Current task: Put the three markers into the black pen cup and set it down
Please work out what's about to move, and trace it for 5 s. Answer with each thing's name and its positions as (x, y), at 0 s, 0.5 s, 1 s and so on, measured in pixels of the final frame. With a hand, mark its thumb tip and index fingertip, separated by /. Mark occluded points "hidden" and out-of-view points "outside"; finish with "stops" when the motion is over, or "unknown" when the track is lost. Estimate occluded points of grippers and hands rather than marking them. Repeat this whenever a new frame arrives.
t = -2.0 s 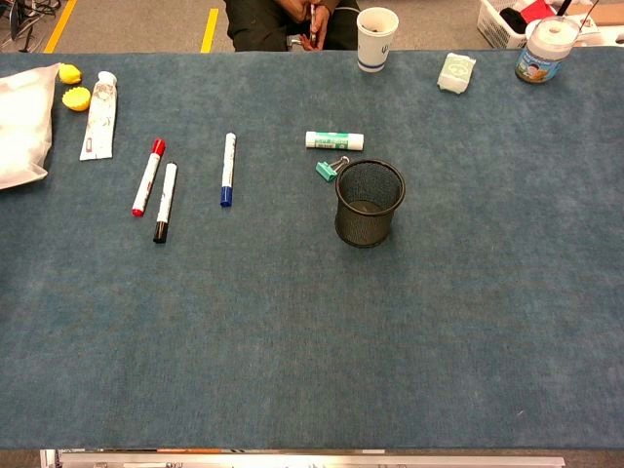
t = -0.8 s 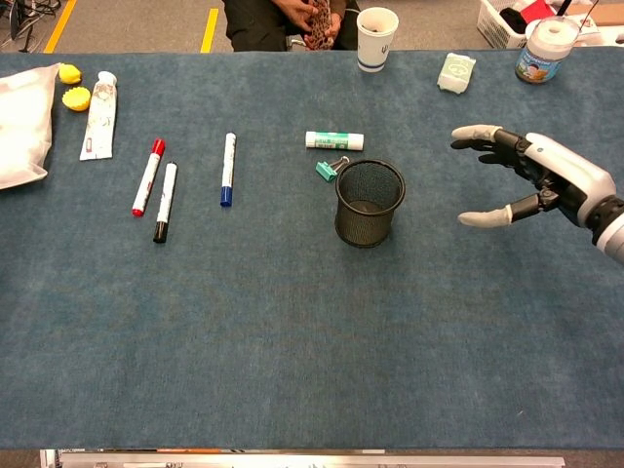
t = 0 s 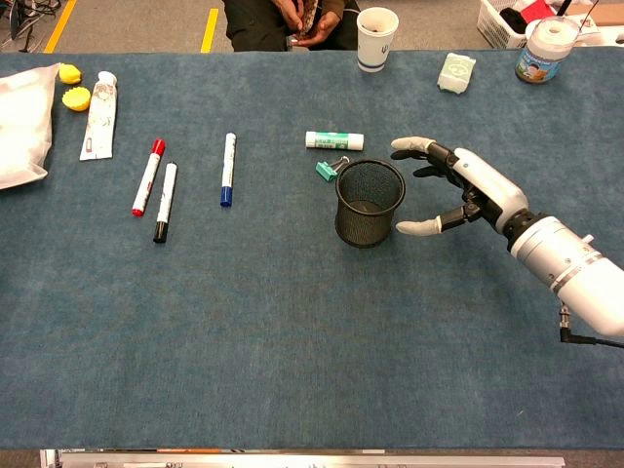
black mesh pen cup: (369, 203) (369, 203) (366, 201) (361, 193) (390, 159) (457, 86) (500, 77) (512, 84) (524, 89) (529, 94) (533, 91)
left robot hand: outside outside outside outside outside (37, 202)/(68, 137) (90, 204)/(114, 164) (123, 213)/(138, 190) (142, 228)/(168, 208) (151, 231)/(176, 215) (150, 231)/(175, 217)
right robot hand: (398, 227)/(393, 144) (380, 233)/(373, 154) (367, 230)/(359, 152) (355, 223)/(348, 159) (382, 190)/(373, 127) (447, 123)/(439, 49) (485, 115)/(480, 39) (497, 121)/(492, 47) (508, 125)/(504, 53) (514, 130)/(510, 58) (517, 127)/(514, 56)

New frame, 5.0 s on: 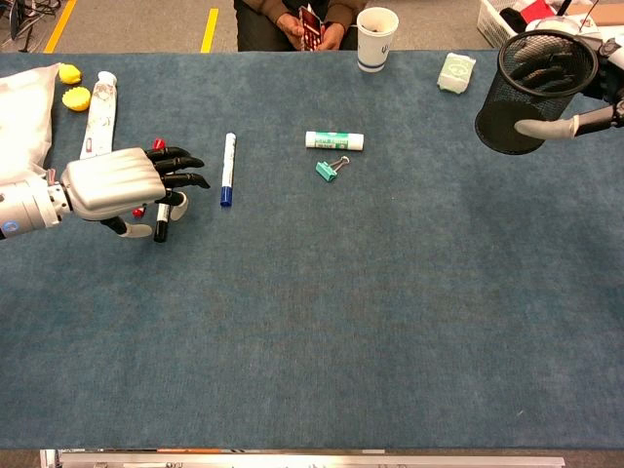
black mesh pen cup: (533, 91) (536, 88) (537, 88) (542, 86) (553, 81) (560, 78) (566, 72) (563, 73) (527, 93) (469, 116) (417, 140)
black-capped marker: (166, 203) (167, 203) (167, 203) (165, 203) (164, 204) (163, 204) (164, 205) (161, 203) (152, 189) (140, 164) (132, 148)
left robot hand: (150, 231)/(175, 217) (152, 231)/(175, 218) (151, 232)/(172, 220) (151, 233)/(168, 224) (152, 235)/(167, 227) (151, 236)/(164, 229) (152, 237)/(164, 230) (149, 235)/(160, 225) (139, 219)/(142, 202) (127, 192)/(118, 171) (117, 175)/(104, 150)
right robot hand: (517, 127)/(514, 56) (519, 123)/(516, 53) (520, 122)/(517, 53) (524, 120)/(523, 50) (533, 117)/(533, 45) (540, 114)/(541, 42) (547, 109)/(548, 35) (544, 110)/(545, 36) (511, 129)/(509, 57) (458, 151)/(450, 81) (409, 175)/(397, 106)

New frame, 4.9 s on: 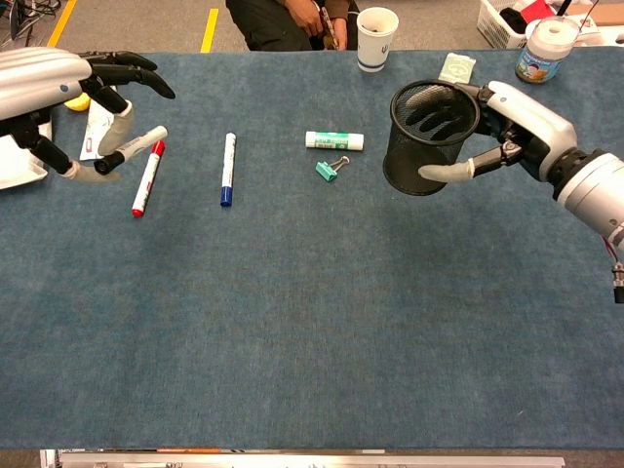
black mesh pen cup: (429, 137) (370, 152) (319, 159) (275, 159) (237, 156) (212, 155) (202, 154) (209, 149) (253, 122) (334, 78) (423, 34)
black-capped marker: (132, 149) (135, 146) (136, 143) (140, 140) (148, 140) (155, 144) (164, 158) (204, 154) (254, 126) (333, 81) (420, 32)
left robot hand: (117, 176)/(104, 152) (118, 169)/(103, 141) (119, 165)/(101, 133) (123, 162)/(104, 129) (132, 162)/(112, 129) (140, 165)/(122, 133) (150, 178)/(140, 148) (151, 155)/(203, 64) (121, 133)/(182, 27) (88, 123)/(130, 55) (93, 147)/(118, 101)
right robot hand: (420, 172)/(409, 102) (365, 188)/(349, 119) (317, 196)/(300, 128) (275, 196)/(258, 130) (237, 192)/(220, 128) (212, 191)/(195, 127) (199, 190)/(184, 124) (209, 185)/(194, 118) (252, 157)/(238, 91) (329, 114)/(318, 47) (410, 72)/(405, 0)

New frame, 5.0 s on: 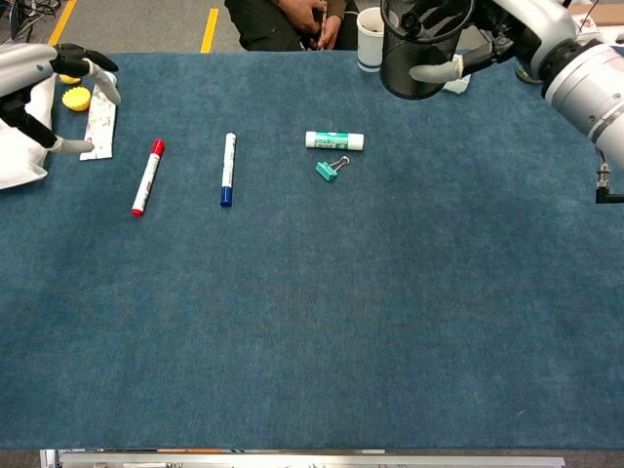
black mesh pen cup: (423, 34) (464, 27) (472, 37) (476, 40) (482, 39) (489, 38) (498, 36) (500, 37) (505, 36) (505, 39) (500, 42)
black-capped marker: (420, 32) (460, 25) (469, 34) (474, 38) (480, 37) (488, 35) (498, 34) (500, 34) (506, 33) (505, 37) (499, 40)
red-capped marker: (148, 177) (148, 177) (148, 177) (148, 177) (148, 175) (127, 179) (120, 180) stops
left robot hand: (93, 147)/(118, 101) (121, 186)/(137, 147) (137, 193)/(154, 139) (141, 195)/(153, 143) (142, 196)/(152, 147) (122, 194)/(138, 136) (109, 192)/(121, 131) (109, 193)/(121, 145) (116, 200)/(130, 166) (109, 203)/(124, 181) (100, 204)/(118, 185)
right robot hand: (410, 72)/(405, 0) (449, 66)/(446, 0) (456, 77)/(453, 1) (461, 79)/(458, 3) (467, 78)/(463, 2) (473, 78)/(471, 1) (481, 76)/(480, 0) (483, 77)/(482, 0) (487, 76)/(486, 0) (488, 79)/(487, 2) (483, 81)/(482, 5)

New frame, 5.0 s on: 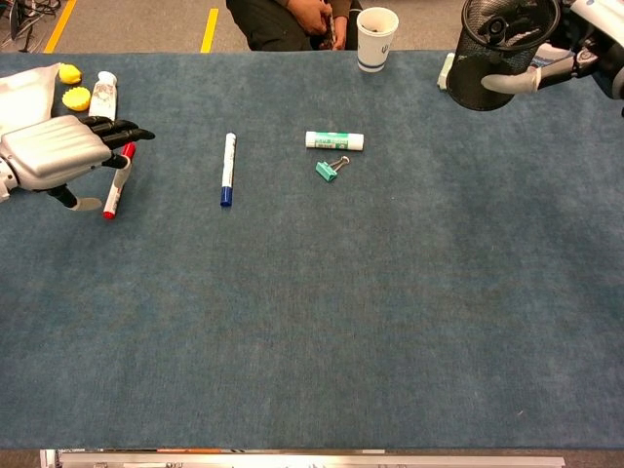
red-capped marker: (119, 180) (120, 180) (119, 179) (119, 178) (119, 178) (120, 178) (121, 178) (120, 177) (121, 177) (122, 172) (113, 161)
left robot hand: (100, 204)/(118, 185) (105, 210)/(124, 194) (100, 211)/(121, 198) (100, 212)/(121, 200) (104, 214)/(122, 203) (108, 213)/(123, 203) (111, 212)/(124, 203) (113, 213)/(124, 204) (115, 213)/(124, 204) (118, 209)/(113, 197) (106, 193)/(92, 178)

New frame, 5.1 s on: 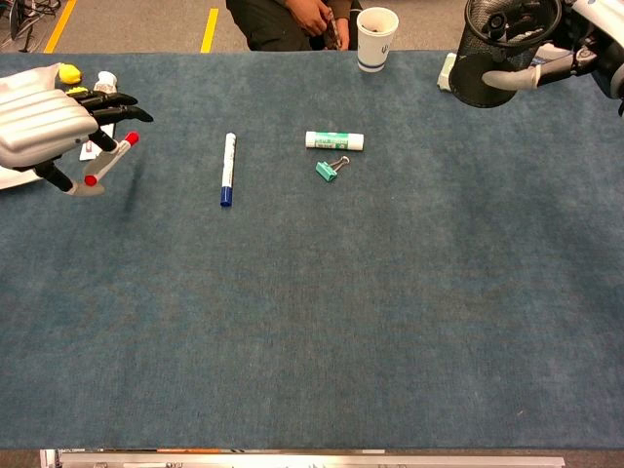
black mesh pen cup: (503, 38) (475, 58) (386, 83) (312, 108) (254, 124) (223, 133) (209, 135) (206, 137) (207, 137) (222, 130) (268, 106)
black-capped marker: (500, 35) (472, 54) (384, 80) (310, 109) (253, 127) (220, 136) (206, 139) (202, 141) (204, 141) (212, 132) (259, 105)
red-capped marker: (111, 159) (76, 121) (59, 80) (77, 75) (97, 76) (133, 98) (163, 124) (179, 134) (182, 134) (217, 132) (267, 107)
left robot hand: (102, 189)/(88, 174) (68, 153)/(44, 130) (55, 110)/(15, 79) (72, 101)/(28, 69) (93, 101)/(45, 65) (128, 122)/(85, 86) (158, 147)/(122, 113) (171, 155)/(142, 123) (167, 153)/(147, 120) (157, 139)/(197, 24) (120, 103)/(166, 0)
right robot hand: (484, 78)/(485, 1) (459, 95)/(455, 21) (376, 118)/(369, 50) (306, 143)/(294, 77) (253, 158)/(240, 94) (223, 167)/(210, 103) (209, 170)/(194, 106) (205, 171)/(191, 108) (207, 171)/(193, 108) (222, 165)/(208, 101) (266, 139)/(254, 77)

